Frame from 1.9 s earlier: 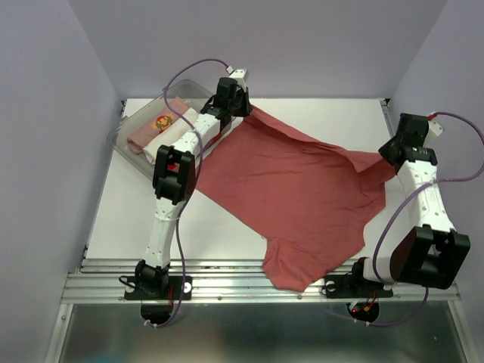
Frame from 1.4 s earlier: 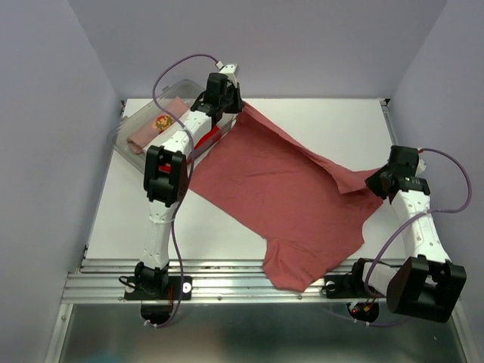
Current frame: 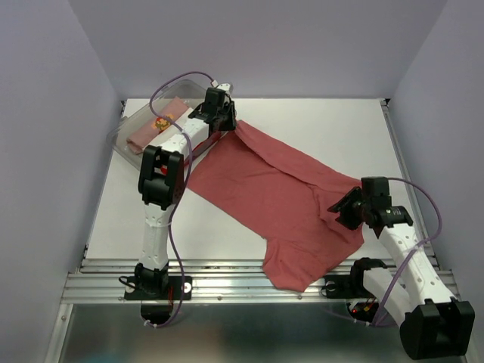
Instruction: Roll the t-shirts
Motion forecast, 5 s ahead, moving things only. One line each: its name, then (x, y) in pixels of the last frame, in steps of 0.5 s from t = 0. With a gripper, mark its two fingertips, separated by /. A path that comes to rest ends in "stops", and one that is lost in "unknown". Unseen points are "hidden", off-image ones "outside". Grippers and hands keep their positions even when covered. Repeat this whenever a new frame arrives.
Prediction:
dusty red t-shirt: (283, 200) (283, 200) (285, 201) (293, 201) (298, 198) stops
clear plastic bin: (172, 131) (172, 131) (172, 131) (172, 131) (172, 131) (172, 131) (171, 131) (163, 129) stops
robot's left gripper: (231, 125)/(236, 125) (229, 111)/(235, 111) (257, 136)/(257, 136) (256, 146)/(256, 146) (256, 143)/(256, 143) (231, 145)/(233, 145) (199, 164)/(200, 164) (180, 166)/(181, 166) (212, 150)/(215, 150) (224, 152)/(233, 151) (222, 147)/(228, 145)
robot's right gripper: (330, 208)/(338, 218) (352, 196)/(360, 205) (367, 197)/(368, 198) (372, 200)/(373, 201) (377, 181)/(378, 184) (375, 174)/(377, 177) (373, 172)/(375, 175) (371, 173)/(373, 176) (370, 177)/(374, 182) (366, 187)/(371, 194) (365, 188)/(370, 195)

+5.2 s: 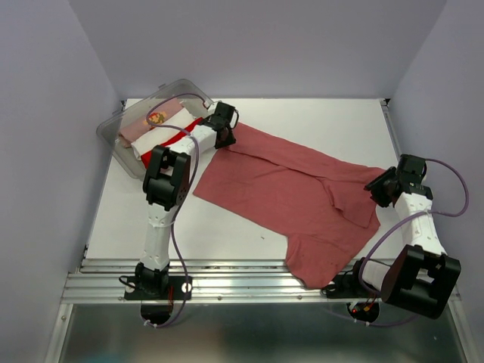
robot's left gripper: (224, 145)/(230, 143) (224, 147)/(231, 145) (222, 148)/(230, 146) (226, 148)/(227, 147) (226, 147)/(226, 147) (227, 142)/(227, 142) (227, 140)/(227, 140) (228, 137)/(228, 137) (224, 134)/(224, 134) stops
robot's right gripper: (365, 188)/(370, 195) (365, 188)/(370, 195) (365, 188)/(370, 195) (365, 188)/(370, 195) (363, 196)/(368, 203) (345, 205)/(353, 215) (338, 202)/(345, 208) (342, 206)/(342, 206) (347, 199)/(347, 199) (346, 201)/(346, 201) (354, 201)/(364, 210)

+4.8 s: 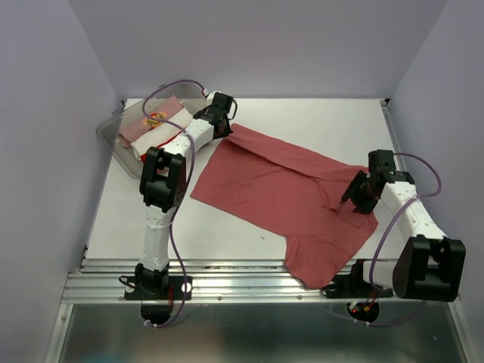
robot's right gripper: (343, 202)/(354, 210) (363, 210)/(370, 219) (359, 221)/(363, 228) (362, 223)/(362, 224) (369, 215)/(369, 215) (371, 216)/(371, 216) (378, 208)/(378, 208) (381, 204)/(381, 204) (373, 214)/(373, 214) (372, 214)/(372, 214) (369, 217)/(369, 217)

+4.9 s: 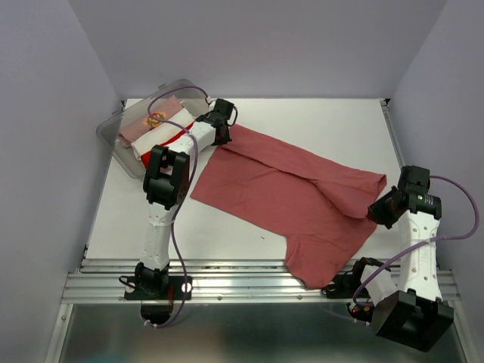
dusty red t-shirt: (297, 200) (297, 200) (297, 200) (298, 200) (305, 195) (309, 193) stops
robot's left gripper: (220, 143)/(220, 143) (220, 143)/(220, 143) (220, 143)/(226, 142) (231, 133)/(240, 132) (233, 144)/(242, 144) (235, 140)/(243, 140) (237, 135)/(245, 135) stops
robot's right gripper: (370, 216)/(370, 216) (365, 215)/(372, 223) (375, 193)/(379, 198) (374, 183)/(374, 183) (379, 170)/(379, 171) (341, 161)/(345, 164) (344, 198)/(351, 204) (341, 205)/(345, 208) (347, 200)/(351, 202) (349, 193)/(355, 196) (352, 187)/(359, 190)

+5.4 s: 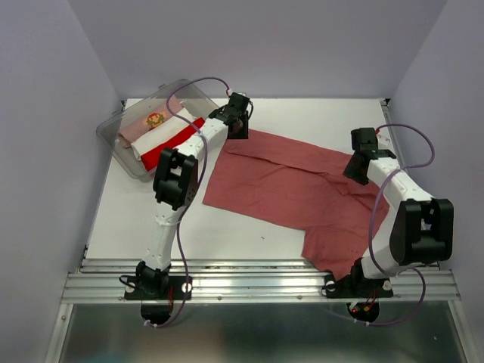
robot's left gripper: (235, 138)/(244, 137) (235, 138)/(244, 138) (235, 138)/(244, 138) (235, 138)/(244, 138) (235, 138)/(244, 138) (235, 138)/(244, 138) (235, 139)/(244, 139) (237, 140)/(246, 140) (243, 144)/(252, 145) (247, 149)/(255, 150) (246, 149)/(255, 149)
robot's right gripper: (351, 177)/(358, 180) (340, 191)/(346, 193) (342, 194)/(345, 195) (346, 193)/(346, 193) (343, 188)/(343, 188) (331, 198)/(331, 198) (324, 199)/(324, 199) (319, 201)/(324, 202) (349, 194)/(354, 196) (352, 206)/(356, 208) (353, 208)/(357, 211)

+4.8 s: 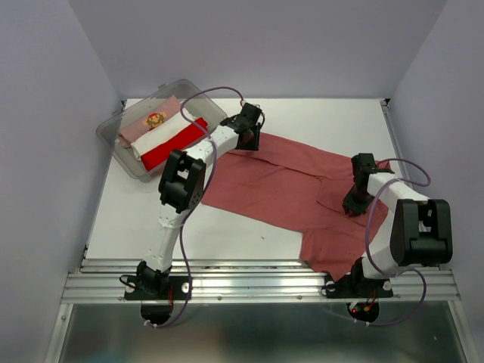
dusty red t-shirt: (307, 194) (307, 194) (311, 185) (312, 179) stops
robot's left gripper: (246, 149)/(255, 149) (245, 146)/(254, 147) (243, 146)/(251, 147) (245, 138)/(254, 138) (223, 138)/(234, 137) (210, 190)/(221, 187) (209, 195)/(219, 192) (217, 192)/(217, 192) (220, 183)/(220, 183) (221, 180)/(221, 180) (220, 178)/(220, 178)
robot's right gripper: (349, 212)/(352, 214) (371, 192)/(375, 195) (374, 181)/(377, 184) (377, 166)/(382, 173) (363, 171)/(378, 187) (355, 185)/(372, 201) (355, 187)/(372, 202) (353, 194)/(372, 213) (345, 220)/(357, 236) (346, 238)/(348, 242) (345, 228)/(353, 239)

